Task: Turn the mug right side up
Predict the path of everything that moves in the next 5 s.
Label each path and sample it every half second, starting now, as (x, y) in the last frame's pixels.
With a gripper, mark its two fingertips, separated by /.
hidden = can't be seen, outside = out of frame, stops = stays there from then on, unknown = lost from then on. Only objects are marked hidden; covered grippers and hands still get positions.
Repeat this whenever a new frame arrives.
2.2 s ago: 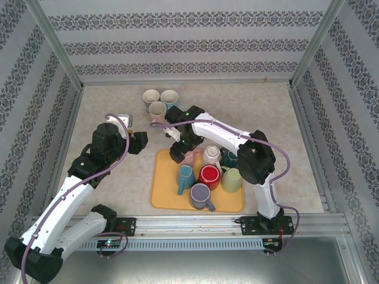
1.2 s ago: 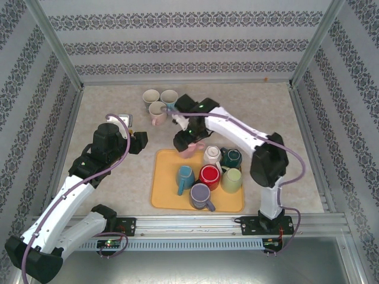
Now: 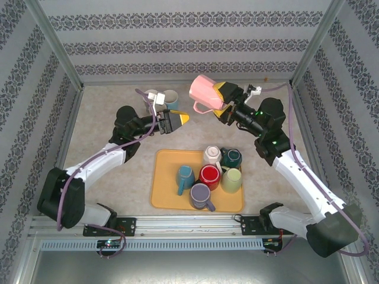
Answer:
pink mug: (206, 93) (201, 95) (199, 97) (202, 100) (197, 105) (192, 111) (198, 110) (199, 108) (197, 106) (195, 104) (194, 103)
robot's left gripper: (187, 115)/(189, 117) (194, 110)/(193, 113) (193, 109)/(193, 110) (193, 112)/(193, 113) (190, 111)/(191, 112) (182, 120)/(185, 121) (190, 117)/(193, 118) (191, 114)/(194, 115) (187, 110)/(190, 111) (182, 112)/(191, 115) (179, 100)/(190, 102)
robot's right gripper: (215, 87)/(212, 101) (209, 89)/(205, 102) (206, 90)/(201, 104) (215, 91)/(210, 107) (241, 103)/(247, 117) (241, 115)/(254, 127) (239, 119)/(254, 130) (240, 122)/(256, 132) (241, 124)/(258, 133) (239, 126)/(257, 134) (227, 135)/(247, 140)

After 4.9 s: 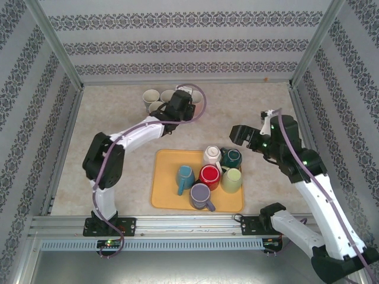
white mug: (212, 157) (212, 157) (212, 157) (212, 157) (212, 157) (212, 147) (216, 124) (217, 110) (214, 103) (214, 106) (214, 109)
robot's left gripper: (180, 104)/(190, 107) (168, 110)/(179, 112) (164, 127)/(175, 131) (166, 125)/(177, 130) (163, 124)/(175, 128) (160, 123)/(172, 127) (163, 119)/(176, 124) (187, 123)/(192, 123) (197, 117)/(195, 114) (192, 116)/(190, 113) (202, 121)/(199, 118)
robot's right gripper: (233, 131)/(252, 137) (211, 151)/(232, 146) (204, 153)/(224, 143) (202, 157)/(221, 147) (204, 160)/(219, 152) (204, 155)/(218, 148) (211, 120)/(228, 117) (216, 104)/(224, 112) (219, 98)/(224, 106) (219, 102)/(225, 109) (218, 105)/(225, 112)

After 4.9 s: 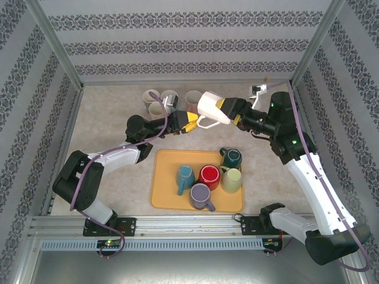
robot's left gripper: (200, 120)/(197, 117) (207, 121)/(205, 120) (209, 123)/(208, 122) (215, 110)/(217, 110) (210, 115)/(213, 116) (210, 109)/(213, 110) (207, 112)/(209, 113) (205, 111)/(208, 111) (204, 111)/(208, 112) (201, 106)/(208, 107) (194, 99)/(202, 100)
robot's right gripper: (218, 105)/(225, 112) (218, 105)/(224, 113) (223, 108)/(233, 117) (254, 116)/(275, 126) (262, 129)/(284, 138) (256, 134)/(278, 142) (254, 135)/(275, 143) (253, 136)/(274, 144) (253, 136)/(274, 144) (249, 138)/(271, 144) (235, 143)/(258, 146)

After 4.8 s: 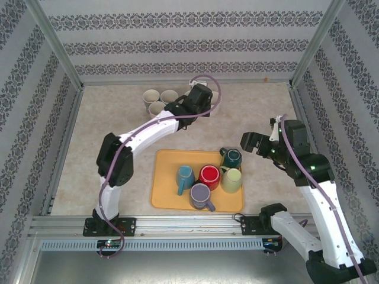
dark green mug: (231, 159) (231, 159) (231, 159) (231, 159) (231, 159) (231, 159) (236, 137) (227, 130) (219, 123) stops
robot's left gripper: (197, 102)/(205, 103) (181, 110)/(190, 113) (175, 123)/(184, 127) (175, 120)/(184, 124) (175, 119)/(184, 123) (173, 119)/(183, 123) (173, 119)/(183, 123) (179, 117)/(188, 116) (193, 135)/(197, 127) (199, 131)/(201, 123) (204, 132)/(204, 130)
robot's right gripper: (245, 139)/(267, 144) (231, 148)/(253, 149) (227, 155)/(249, 149) (226, 156)/(247, 151) (224, 161)/(243, 156) (225, 160)/(239, 157) (232, 140)/(248, 137) (223, 135)/(235, 120) (218, 137)/(225, 121) (217, 136)/(224, 121) (219, 142)/(224, 127)

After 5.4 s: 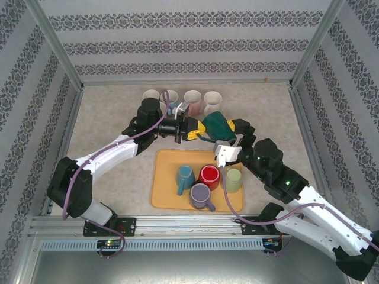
dark green mug: (217, 127) (207, 124) (196, 120) (197, 118) (197, 118) (199, 115) stops
robot's left gripper: (204, 131)/(205, 129) (189, 113)/(191, 112) (187, 121)/(190, 121) (189, 119)/(192, 120) (189, 121)/(192, 122) (191, 119)/(194, 120) (190, 116)/(197, 120) (186, 114)/(197, 119) (175, 116)/(186, 120) (163, 132)/(174, 136) (161, 130)/(173, 135)
robot's right gripper: (219, 144)/(228, 123) (227, 136)/(248, 116) (239, 129)/(265, 116) (241, 132)/(268, 121) (238, 134)/(264, 123) (237, 134)/(263, 123) (236, 134)/(261, 123) (232, 139)/(256, 128) (223, 150)/(243, 144) (227, 170)/(251, 168) (224, 179)/(246, 174)

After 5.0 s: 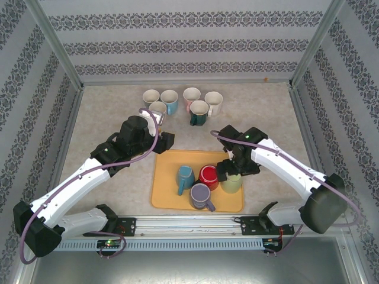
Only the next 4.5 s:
light green mug: (231, 180) (231, 180) (231, 180) (229, 159) (227, 138) (218, 124) (215, 124) (216, 126) (209, 123) (201, 120)
robot's left gripper: (161, 130)/(173, 135) (161, 131)/(173, 135) (161, 131)/(173, 136) (161, 131)/(173, 135) (169, 126)/(180, 129) (191, 132)/(196, 127) (201, 130)/(203, 122) (203, 131)/(205, 125) (205, 132)/(206, 130) (197, 125)/(197, 123)
robot's right gripper: (224, 179)/(246, 174) (223, 181)/(243, 177) (223, 181)/(242, 177) (227, 179)/(240, 176) (236, 151)/(251, 144) (219, 139)/(229, 126) (217, 140)/(226, 126) (218, 141)/(227, 127) (221, 142)/(228, 128) (216, 147)/(229, 124)

